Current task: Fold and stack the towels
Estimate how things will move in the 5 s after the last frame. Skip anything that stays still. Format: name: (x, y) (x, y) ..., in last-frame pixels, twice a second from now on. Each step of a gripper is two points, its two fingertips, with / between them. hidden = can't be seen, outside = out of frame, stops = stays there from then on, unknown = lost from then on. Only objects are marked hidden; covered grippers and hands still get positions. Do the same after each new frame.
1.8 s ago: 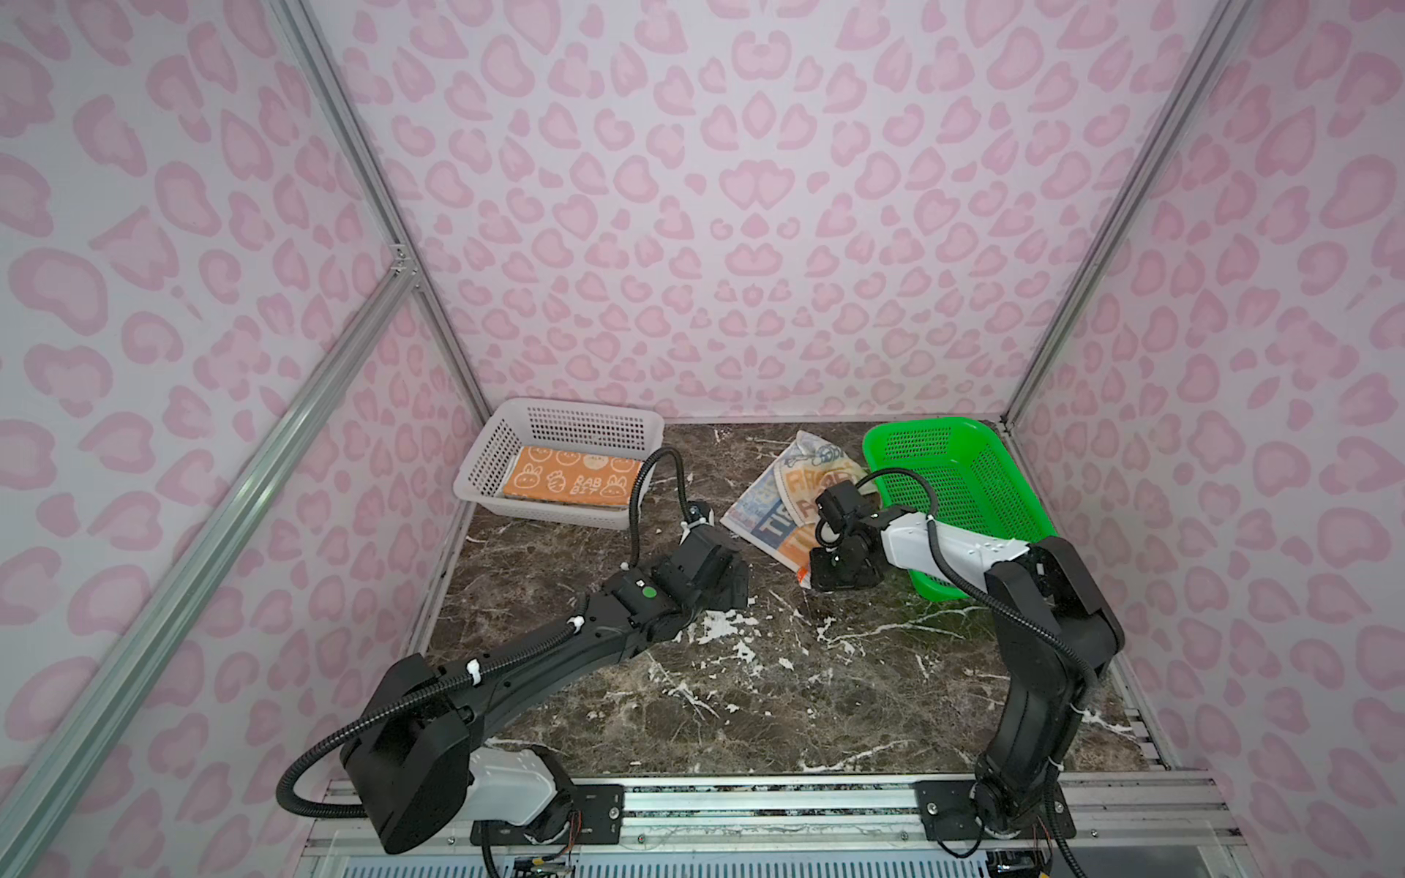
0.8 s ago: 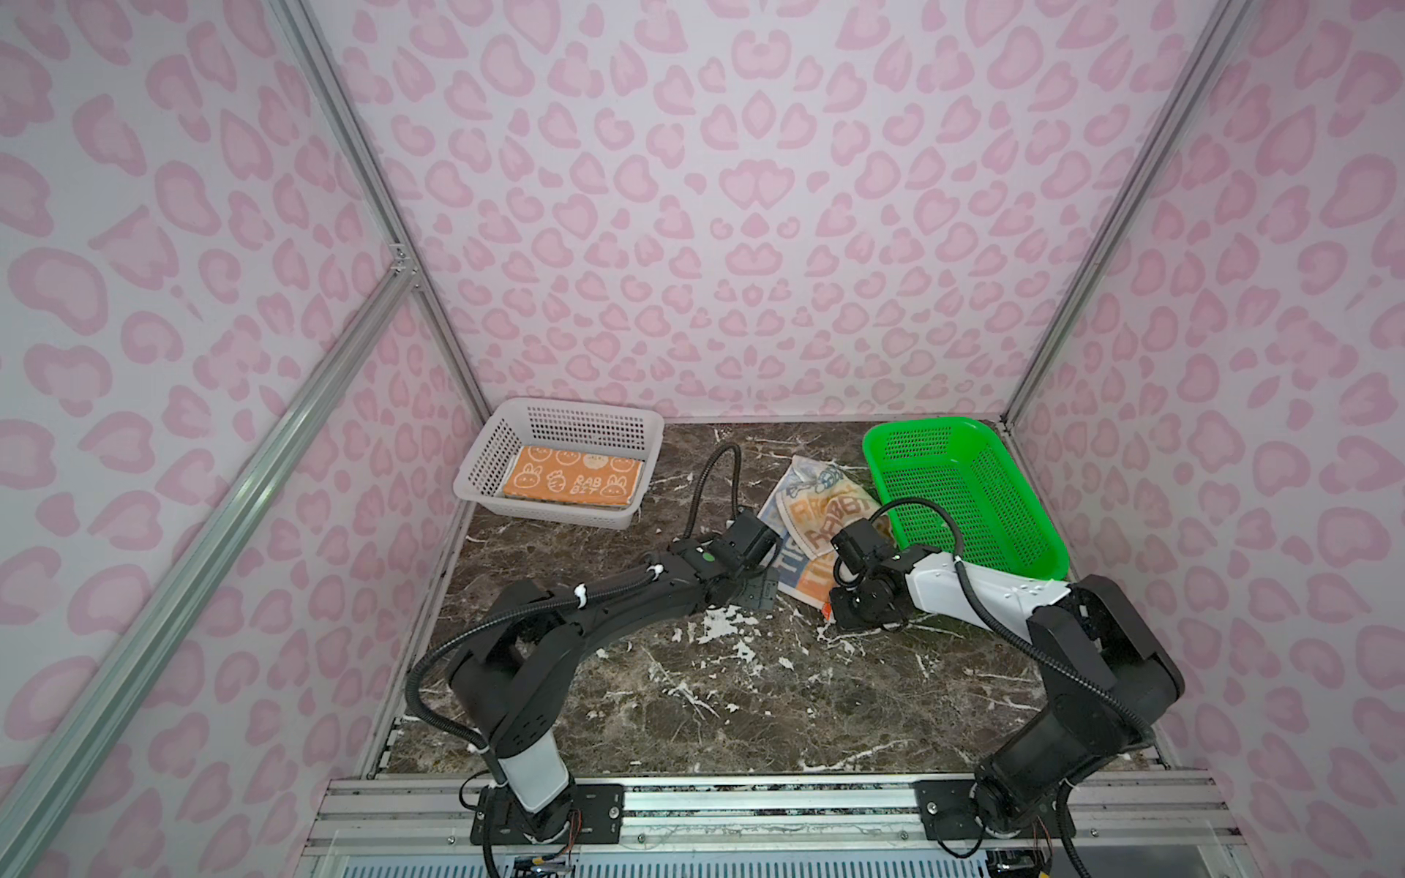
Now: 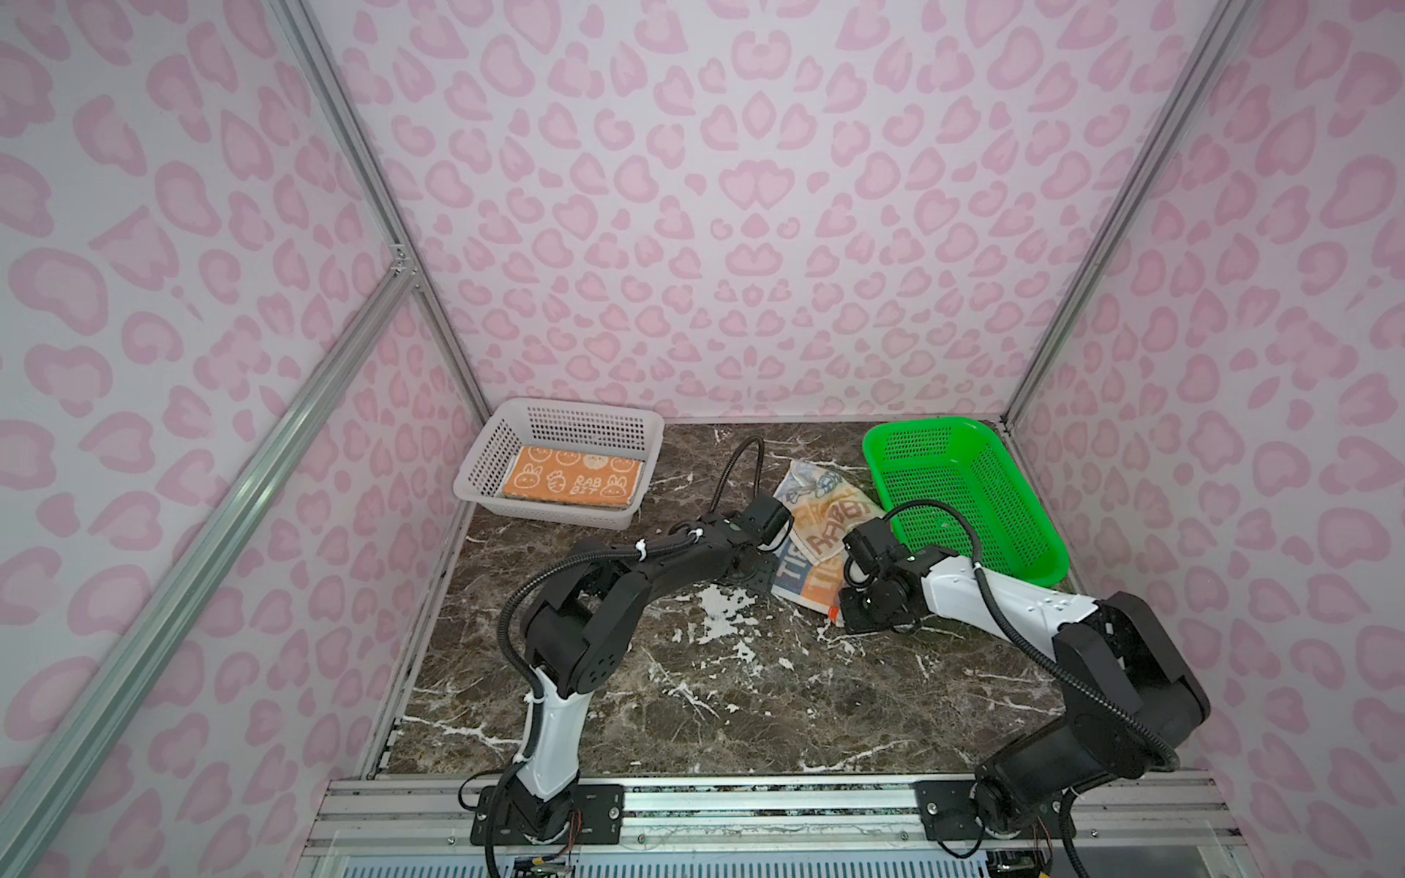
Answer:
striped RABBIT towel: (821, 536) (821, 536) (823, 533) (796, 516) (772, 502) (755, 496) (733, 528) (666, 593) (632, 621) stops
robot's left gripper: (730, 566)/(764, 578) (737, 573)/(761, 582) (750, 568)/(762, 572) (734, 563)/(737, 563) (692, 454)/(695, 454) (653, 411)/(657, 411) (645, 422)/(648, 423) (655, 450)/(659, 449) (674, 478)/(676, 478) (666, 496)/(669, 496) (660, 502)/(663, 502)
robot's right gripper: (854, 621)/(855, 621) (855, 620)/(856, 620) (855, 616)/(856, 616) (846, 564)/(847, 564) (831, 442)/(832, 442) (837, 424)/(839, 423) (889, 426)/(891, 425) (854, 430)/(855, 430) (810, 485)/(822, 487) (738, 551)/(767, 547) (697, 583)/(729, 574)

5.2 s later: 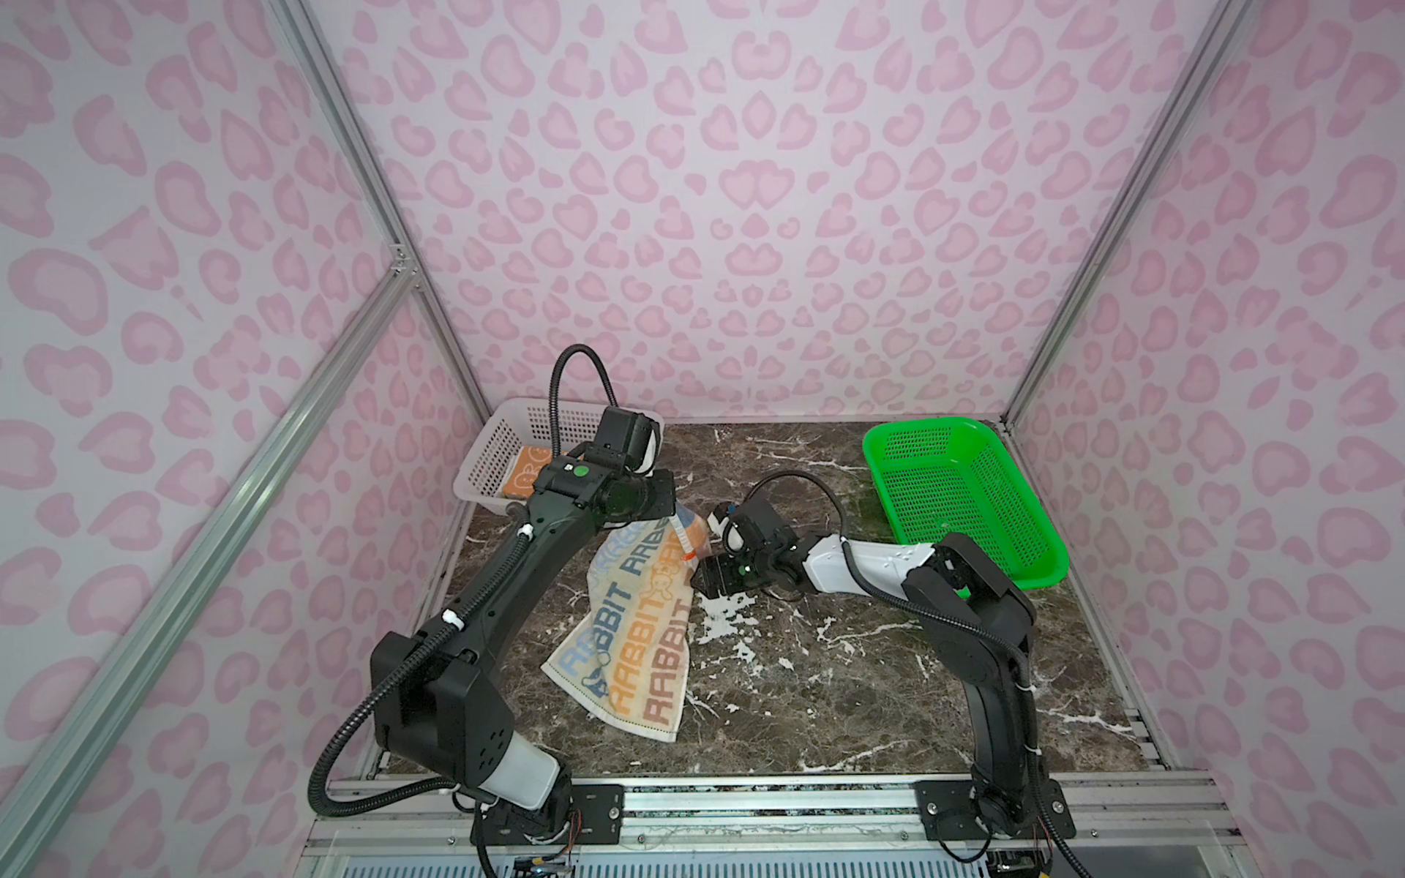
striped RABBIT towel: (637, 626) (637, 626) (637, 627) (675, 586) (745, 498) (781, 537) (784, 569) (784, 582) (786, 604) (775, 599) (760, 577)
robot's left gripper: (661, 499)/(664, 499) (662, 500)/(665, 499) (664, 504)/(667, 504) (662, 462)/(665, 462) (695, 431)/(698, 431) (697, 430)/(700, 430) (708, 448)/(710, 447) (715, 482)/(717, 481) (727, 569)/(729, 568) (714, 604)/(716, 604) (698, 553)/(700, 553)
robot's right gripper: (692, 582)/(726, 574) (687, 569)/(706, 567) (703, 564)/(705, 564) (760, 483)/(761, 483) (840, 452)/(842, 452) (885, 452)/(887, 451) (833, 451)/(835, 451) (825, 495)/(826, 495) (840, 582)/(841, 583) (822, 608)/(823, 608) (795, 550)/(796, 550)

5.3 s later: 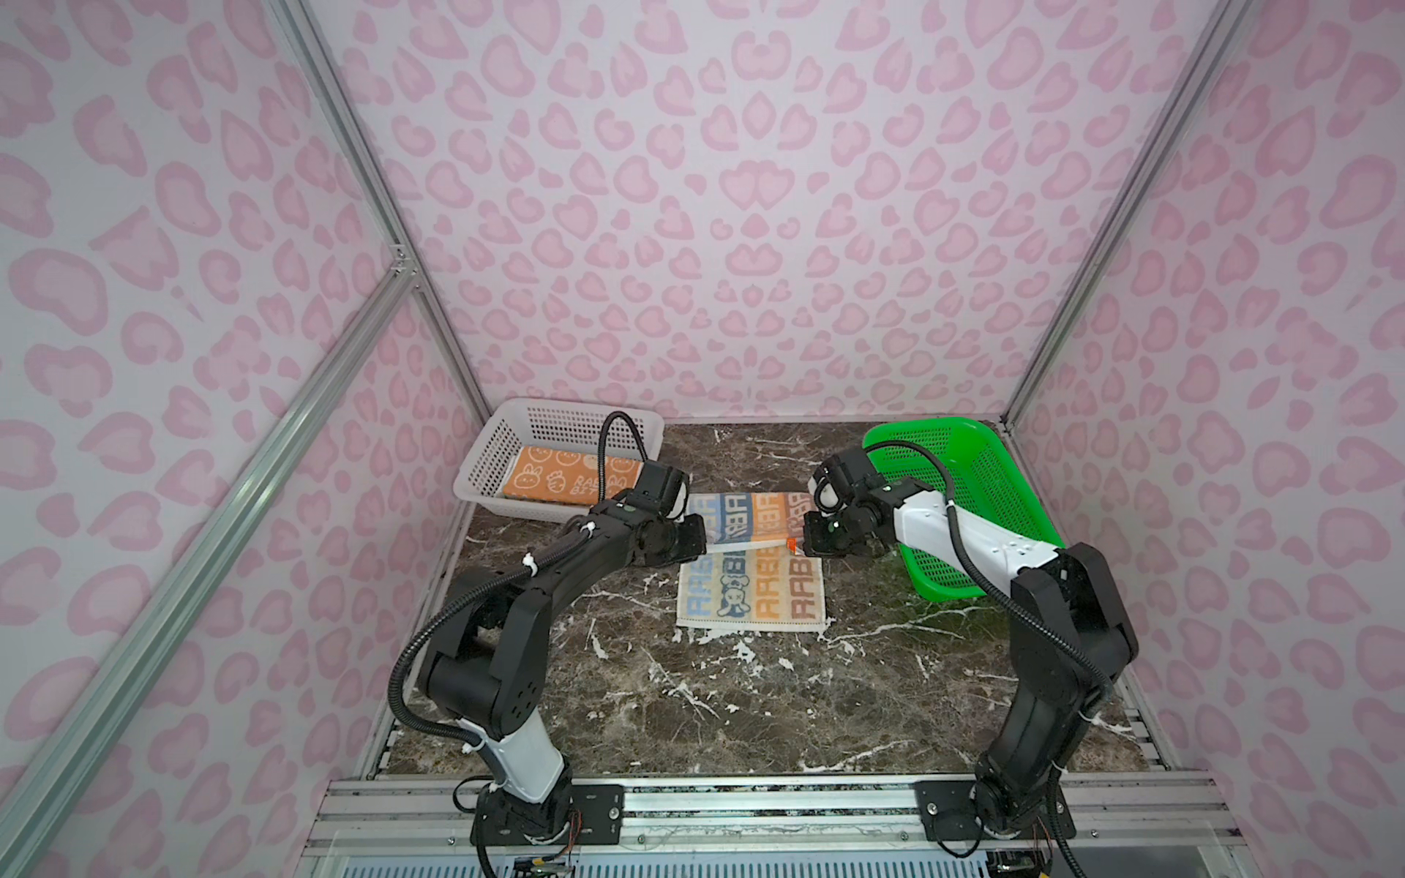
robot's left gripper: (697, 549)/(699, 548) (700, 602)/(703, 601) (690, 605)/(693, 604) (692, 607)/(695, 606) (694, 607)/(697, 606) (694, 607)/(697, 607) (694, 608)/(697, 608) (696, 609)/(698, 609) (692, 590)/(695, 590) (697, 610)/(700, 610) (699, 611)/(702, 611)
robot's right gripper: (807, 548)/(809, 548) (816, 618)/(818, 618) (819, 621)/(829, 620) (809, 617)/(833, 615) (806, 617)/(828, 616) (806, 627)/(817, 626) (811, 624)/(815, 623) (818, 619)/(820, 619) (818, 603)/(819, 603) (817, 624)/(819, 624) (816, 626)/(822, 625)

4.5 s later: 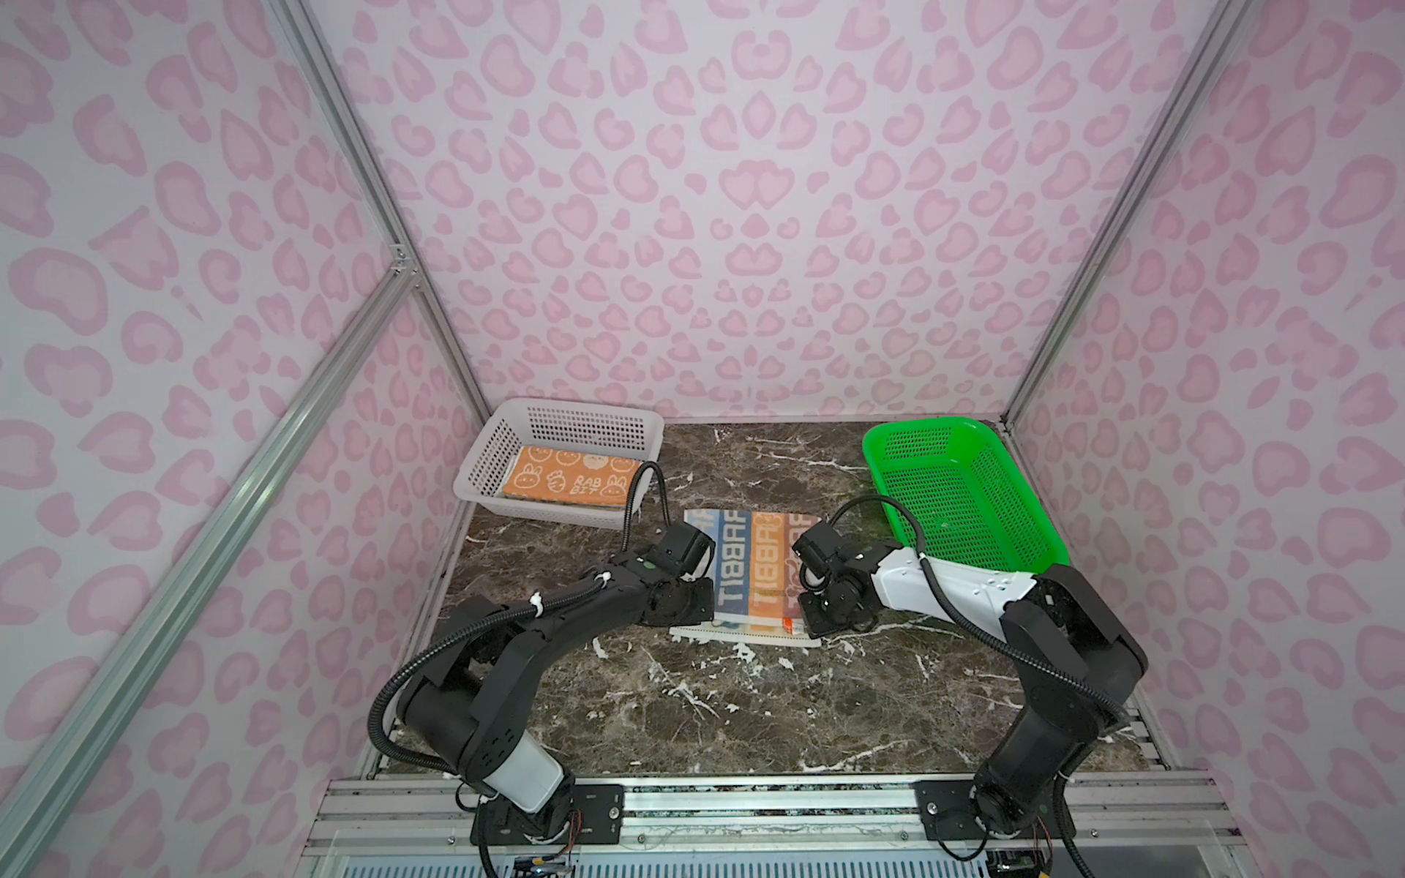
robot's left gripper: (697, 610)/(700, 610) (699, 611)/(702, 611) (699, 611)/(702, 611) (700, 610)/(703, 610) (701, 610)/(703, 610) (698, 596)/(701, 596) (689, 602)/(692, 602) (686, 632)/(689, 632) (685, 634)/(690, 633) (669, 633)/(699, 631) (669, 604)/(717, 590)
robot's right gripper: (817, 624)/(819, 624) (816, 626)/(822, 625) (818, 624)/(824, 622) (821, 624)/(828, 622) (821, 624)/(824, 623) (822, 606)/(823, 606) (823, 610)/(824, 609) (819, 640)/(820, 640) (818, 642)/(819, 641) (816, 645)/(828, 641) (790, 609)/(839, 606)

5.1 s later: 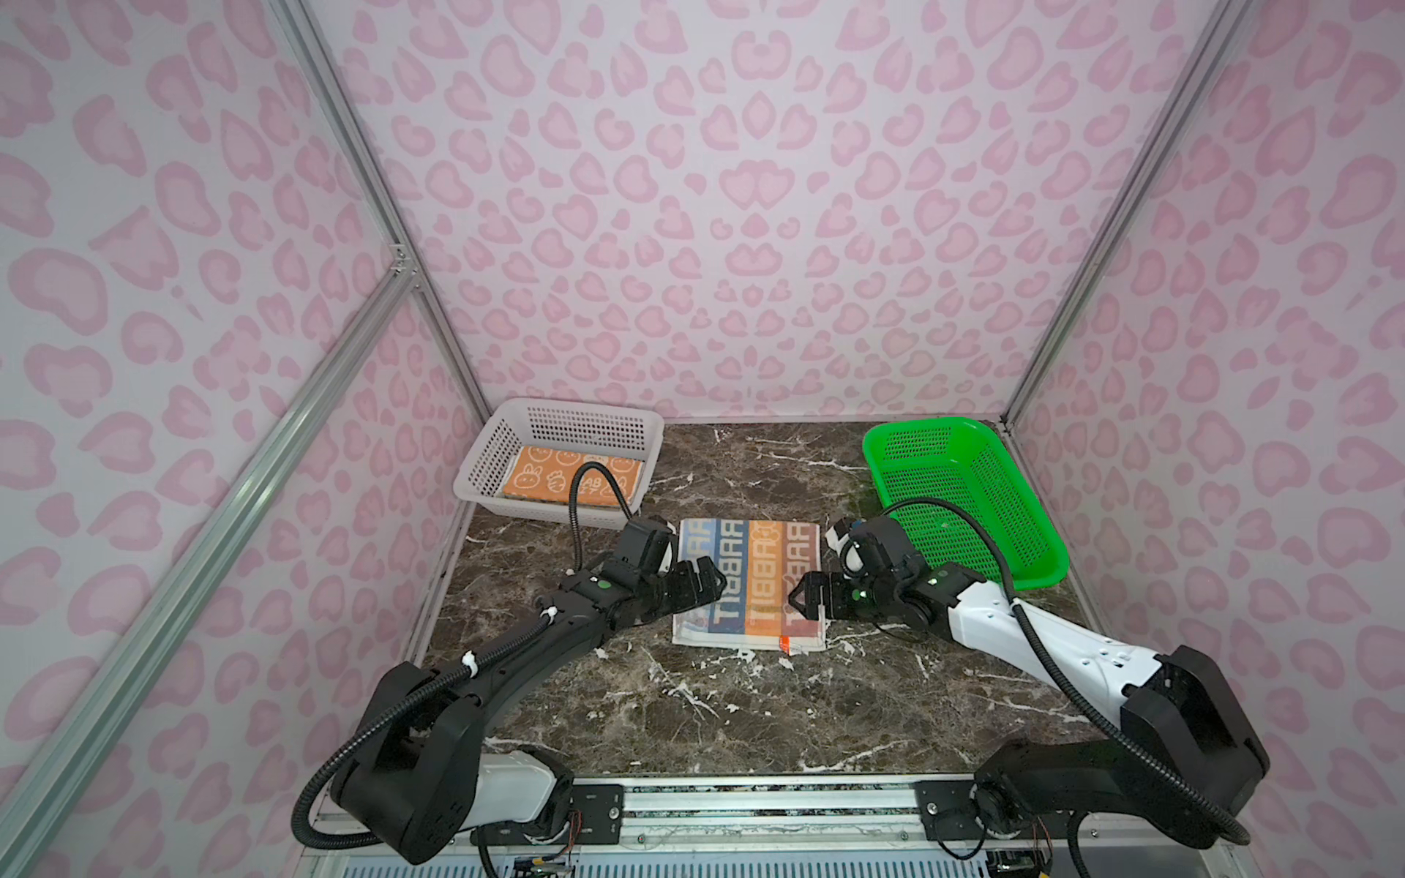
robot's left gripper: (678, 598)/(724, 581) (690, 613)/(730, 588) (684, 623)/(724, 601) (687, 552)/(728, 534) (706, 526)/(743, 503) (699, 529)/(737, 511) (702, 537)/(742, 521) (703, 540)/(744, 523) (702, 539)/(743, 522) (704, 549)/(745, 532) (707, 550)/(748, 534)
robot's right gripper: (789, 600)/(835, 603) (766, 608)/(802, 619) (780, 615)/(817, 625) (789, 525)/(826, 539) (767, 498)/(796, 520) (773, 504)/(800, 525) (776, 515)/(806, 532) (791, 516)/(831, 531) (822, 531)/(858, 537) (823, 538)/(846, 541) (828, 546)/(843, 549)

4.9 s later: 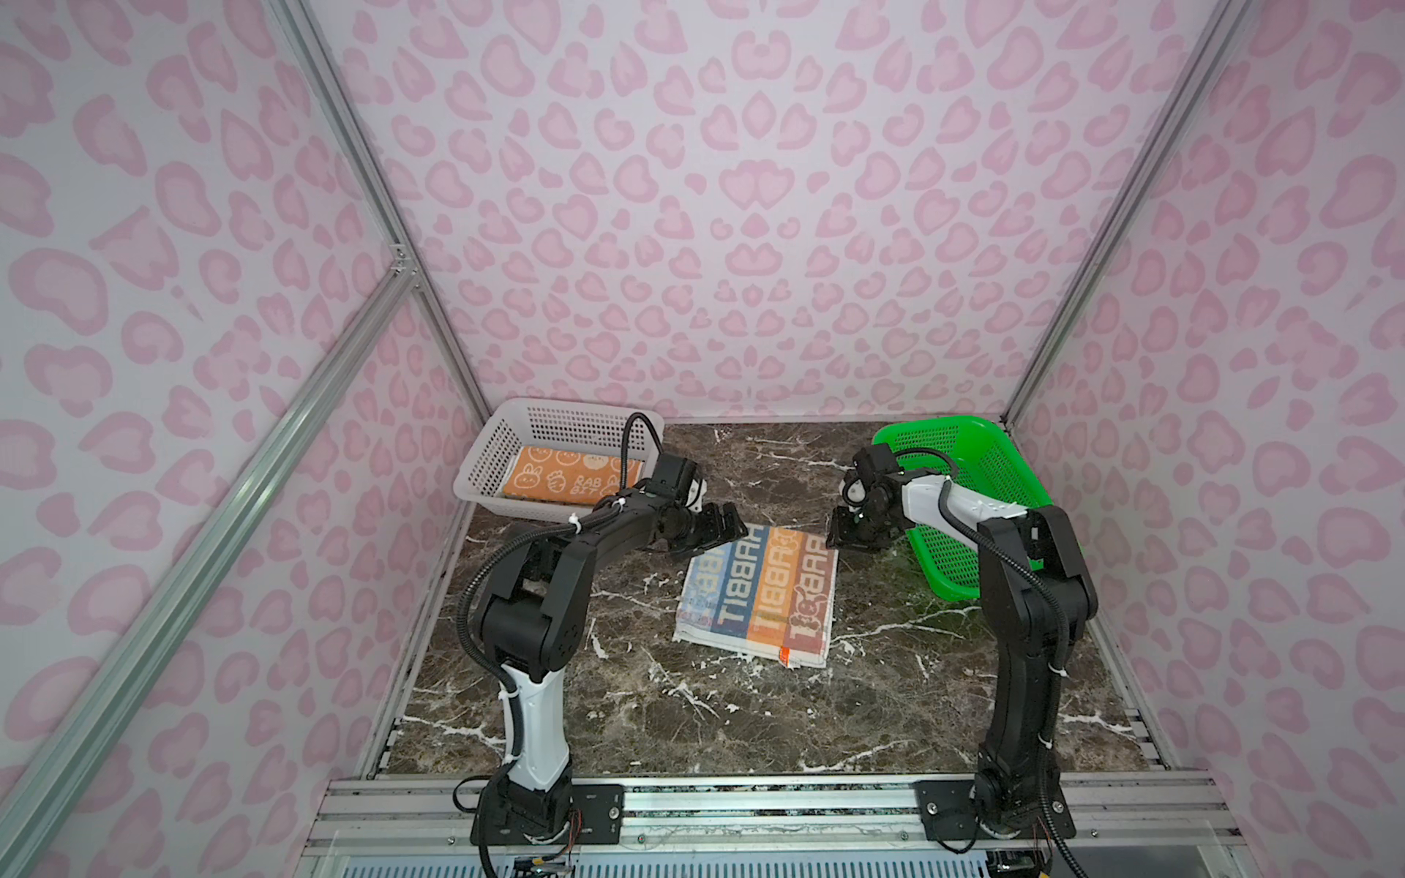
robot's left gripper: (707, 550)/(748, 533) (707, 550)/(747, 534) (681, 523)/(722, 511) (681, 523)/(711, 517) (690, 522)/(706, 520) (699, 519)/(705, 518) (696, 515)/(697, 515) (691, 515)/(693, 515) (695, 570)/(696, 570) (692, 569)/(693, 568) (691, 589)/(692, 589)
robot's right gripper: (827, 546)/(844, 549) (826, 542)/(830, 542) (822, 523)/(823, 523) (811, 523)/(813, 522) (813, 522)/(815, 522) (813, 524)/(815, 524) (819, 516)/(820, 516) (824, 517)/(826, 516) (839, 577)/(841, 577) (838, 583)/(839, 583) (837, 610)/(838, 610)

